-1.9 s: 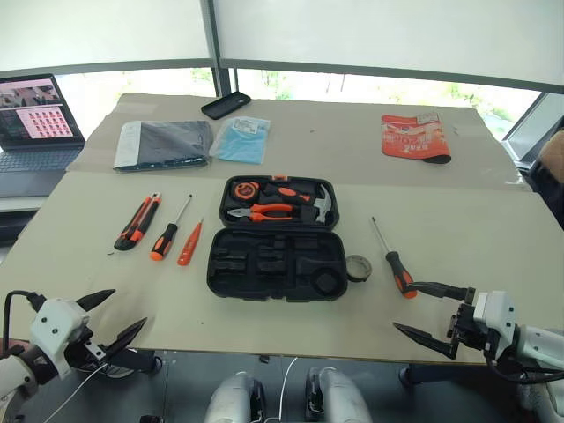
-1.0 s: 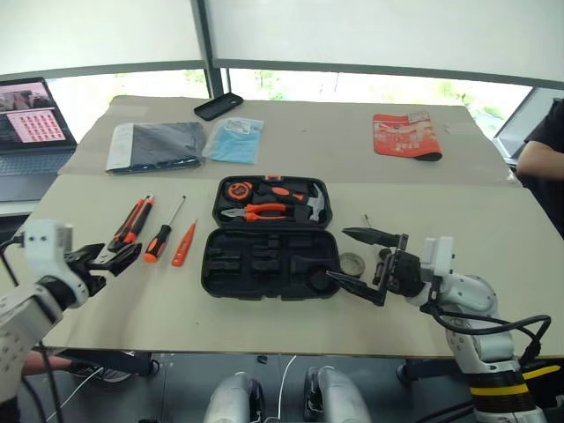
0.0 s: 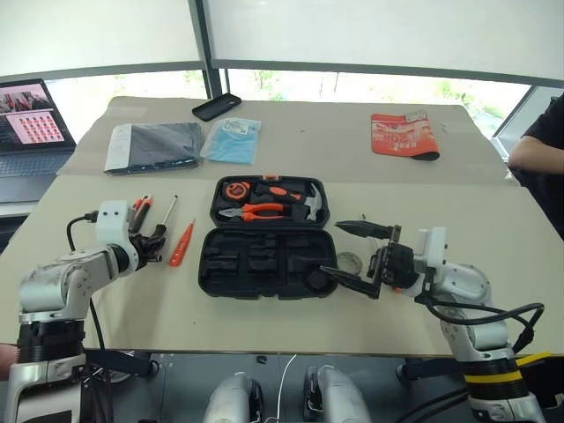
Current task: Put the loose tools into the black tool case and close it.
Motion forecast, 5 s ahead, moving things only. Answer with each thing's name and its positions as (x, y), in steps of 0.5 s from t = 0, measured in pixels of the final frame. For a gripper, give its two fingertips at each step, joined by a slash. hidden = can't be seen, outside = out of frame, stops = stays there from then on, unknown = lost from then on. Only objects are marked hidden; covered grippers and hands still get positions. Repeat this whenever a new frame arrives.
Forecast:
black tool case: (268, 238) (270, 238) (273, 238) stops
black and orange flathead screwdriver: (159, 234) (216, 227) (263, 225) (261, 236) (261, 239) stops
roll of black tape: (349, 264) (350, 265) (352, 266) (354, 266) (355, 266) (354, 265) (354, 265) (358, 267) (351, 264) (360, 269) (354, 266)
left gripper: (150, 240)/(165, 239) (205, 227)/(212, 231) (251, 222)/(251, 229) (253, 233)/(253, 240) (254, 235)/(254, 242) (261, 229)/(263, 238) (265, 236)/(267, 241) (272, 240)/(273, 244) (217, 271)/(223, 316) (247, 256)/(252, 300) (250, 258)/(259, 310)
right gripper: (335, 224)/(319, 267) (358, 219)/(340, 262) (376, 217)/(356, 258) (374, 223)/(354, 263) (372, 223)/(353, 263) (368, 227)/(350, 267) (370, 227)/(350, 265) (404, 232)/(377, 264) (471, 308)/(437, 329) (410, 265)/(381, 282) (412, 268)/(396, 274)

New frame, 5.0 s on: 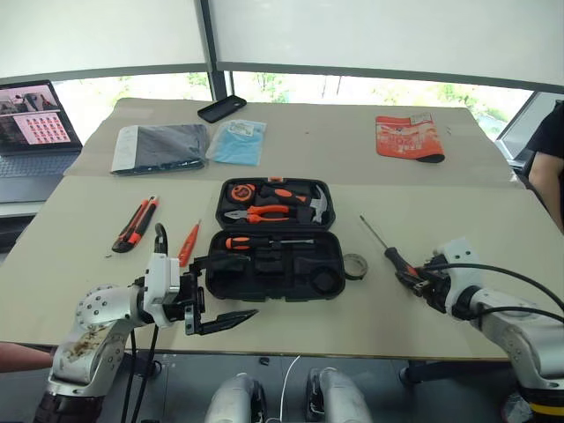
black tool case: (275, 240) (266, 241) (275, 240) (271, 240) (268, 241) (267, 241) (262, 241) (259, 241) (262, 241) stops
black and orange flathead screwdriver: (263, 242) (254, 243) (261, 243) (258, 243) (256, 245) (253, 244) (249, 245) (246, 245) (249, 245) stops
black and orange Phillips screwdriver: (397, 259) (333, 222) (295, 250) (297, 250) (292, 253) (288, 254) (283, 254) (280, 254) (285, 254) stops
orange voltage tester pen: (189, 244) (180, 247) (188, 245) (184, 245) (181, 246) (179, 247) (175, 248) (172, 249) (174, 249) (177, 246) (179, 246)
orange and black utility knife: (136, 225) (125, 227) (133, 224) (129, 225) (127, 226) (126, 228) (121, 229) (118, 230) (121, 229) (124, 226) (125, 226)
roll of black tape: (354, 266) (346, 265) (356, 269) (352, 267) (350, 268) (348, 266) (343, 264) (339, 264) (343, 265) stops
left gripper: (250, 258)/(259, 310) (196, 252)/(218, 289) (184, 257)/(210, 292) (192, 258)/(217, 292) (192, 264)/(218, 297) (194, 268)/(220, 300) (189, 265)/(217, 297) (153, 277)/(186, 299) (69, 305)/(113, 305) (94, 274)/(137, 273) (149, 253)/(184, 251)
right gripper: (412, 268)/(396, 274) (353, 221)/(347, 239) (316, 241)/(317, 259) (314, 241)/(316, 257) (310, 234)/(311, 261) (287, 240)/(286, 254) (275, 246)/(274, 253) (288, 244)/(284, 258) (337, 235)/(322, 269) (339, 221)/(325, 262) (329, 210)/(315, 251)

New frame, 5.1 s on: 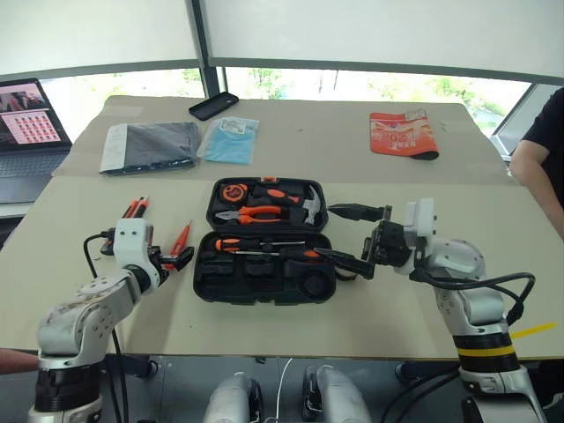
orange voltage tester pen: (179, 246) (173, 242) (208, 232) (245, 258) (237, 263) stops
left gripper: (160, 249)/(193, 248) (164, 247)/(177, 248) (194, 233)/(200, 246) (236, 256)/(236, 263) (226, 260)/(226, 269) (231, 252)/(233, 280) (238, 250)/(237, 256) (237, 263)/(237, 269) (244, 260)/(244, 265) (236, 257)/(238, 263) (189, 240)/(202, 252)
right gripper: (327, 208)/(313, 249) (323, 208)/(310, 252) (340, 219)/(330, 261) (334, 229)/(327, 273) (332, 233)/(325, 277) (334, 234)/(327, 278) (335, 240)/(328, 282) (337, 242)/(330, 284) stops

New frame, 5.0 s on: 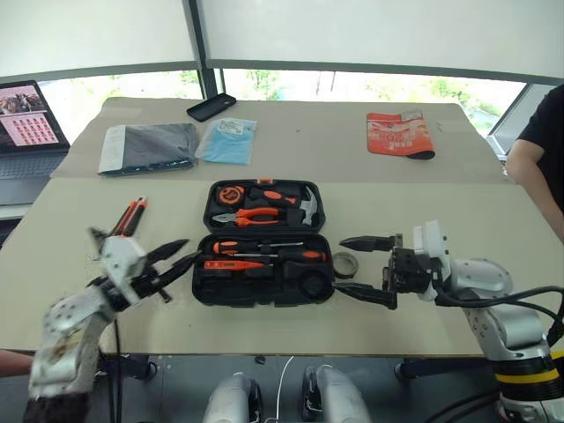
black tool case: (264, 243) (271, 242) (265, 243) (267, 243) (269, 243) (268, 243) (268, 243) (272, 243) (277, 244) stops
black and orange flathead screwdriver: (251, 247) (257, 245) (252, 247) (254, 246) (256, 246) (255, 246) (256, 246) (259, 246) (263, 247) stops
black and orange Phillips screwdriver: (287, 256) (293, 256) (288, 256) (290, 256) (293, 256) (291, 256) (291, 256) (295, 256) (300, 256) stops
orange voltage tester pen: (235, 265) (241, 263) (236, 265) (238, 265) (240, 265) (239, 264) (239, 263) (243, 264) (248, 267) stops
orange and black utility knife: (124, 226) (133, 222) (125, 225) (151, 231) (177, 236) (224, 265) (247, 282) (256, 285) (261, 287) stops
roll of black tape: (345, 265) (351, 266) (345, 266) (348, 267) (350, 267) (349, 266) (349, 266) (353, 267) (357, 266) stops
left gripper: (189, 240)/(202, 252) (26, 323)/(74, 311) (85, 229)/(122, 226) (128, 229)/(153, 236) (171, 230)/(185, 246) (223, 257)/(226, 279) (240, 275)/(240, 291) (250, 272)/(250, 286) (259, 261)/(259, 267) (260, 281)/(259, 286) (269, 281)/(268, 286)
right gripper: (338, 243)/(332, 285) (345, 221)/(330, 262) (325, 199)/(308, 244) (349, 207)/(332, 251) (372, 215)/(356, 257) (377, 246)/(367, 294) (365, 258)/(358, 310) (356, 254)/(350, 306) (354, 252)/(347, 301) stops

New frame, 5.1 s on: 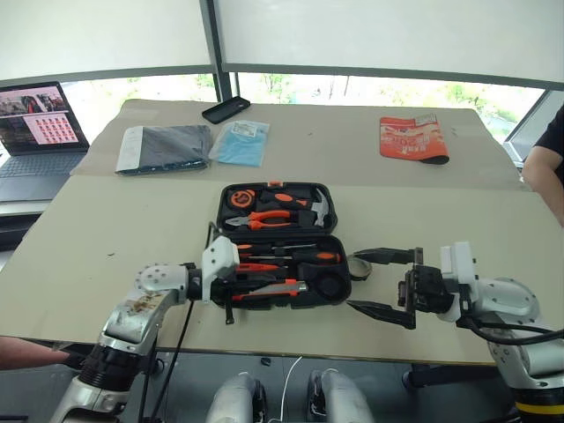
left gripper: (271, 281)/(270, 286) (266, 273)/(266, 278) (269, 276)/(269, 281) (269, 278)/(269, 284) (273, 281)/(273, 286) (281, 284)/(281, 289) (259, 265)/(257, 271) (182, 271)/(190, 313) (232, 279)/(231, 327) (241, 274)/(244, 325) (240, 275)/(246, 325)
right gripper: (352, 254)/(346, 301) (356, 255)/(349, 302) (354, 256)/(348, 303) (353, 255)/(347, 300) (352, 255)/(345, 299) (351, 256)/(343, 300) (386, 251)/(375, 293) (441, 291)/(424, 329) (374, 270)/(372, 312) (356, 269)/(357, 295) (355, 273)/(352, 284)

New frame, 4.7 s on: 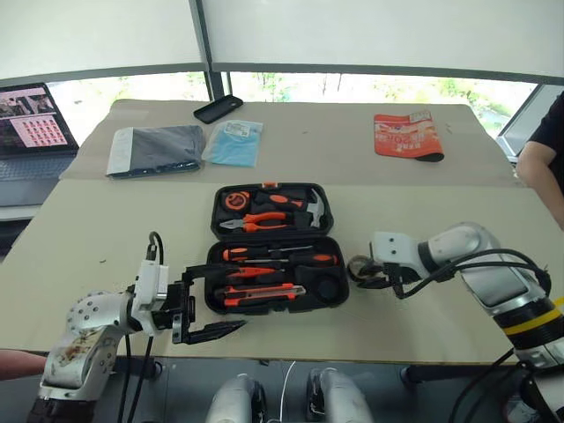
black tool case: (275, 249) (272, 249) (274, 249) (274, 248) (273, 248) (271, 248) (285, 257) (300, 265) (303, 266) (302, 265) (302, 257)
black and orange flathead screwdriver: (260, 252) (257, 252) (259, 252) (260, 251) (258, 251) (256, 252) (269, 260) (282, 267) (285, 270) (283, 269) (284, 264)
black and orange Phillips screwdriver: (298, 259) (295, 258) (297, 259) (297, 258) (296, 258) (294, 258) (308, 271) (323, 278) (327, 277) (325, 275) (325, 268)
orange voltage tester pen: (247, 271) (243, 271) (245, 271) (246, 271) (244, 271) (242, 272) (253, 279) (267, 288) (273, 293) (272, 292) (274, 284)
orange and black utility knife: (262, 293) (259, 293) (261, 293) (262, 293) (260, 293) (259, 294) (268, 303) (285, 313) (293, 316) (292, 315) (294, 306)
roll of black tape: (360, 269) (352, 268) (330, 281) (327, 286) (326, 286) (325, 285) (336, 303) (354, 311) (363, 306) (361, 305) (362, 294)
left gripper: (240, 269)/(248, 322) (241, 278)/(245, 327) (241, 281)/(241, 334) (224, 266)/(233, 313) (189, 243)/(195, 258) (198, 239)/(199, 243) (229, 244)/(228, 250) (230, 249)/(236, 258) (229, 242)/(236, 251) (244, 232)/(244, 237) (241, 229)/(241, 234)
right gripper: (359, 271)/(357, 285) (352, 274)/(349, 284) (333, 281)/(326, 295) (330, 275)/(333, 302) (333, 244)/(335, 254) (327, 232)/(328, 237) (342, 247)/(342, 253) (362, 251)/(359, 260) (364, 233)/(360, 242) (353, 221)/(353, 227) (348, 217)/(348, 223)

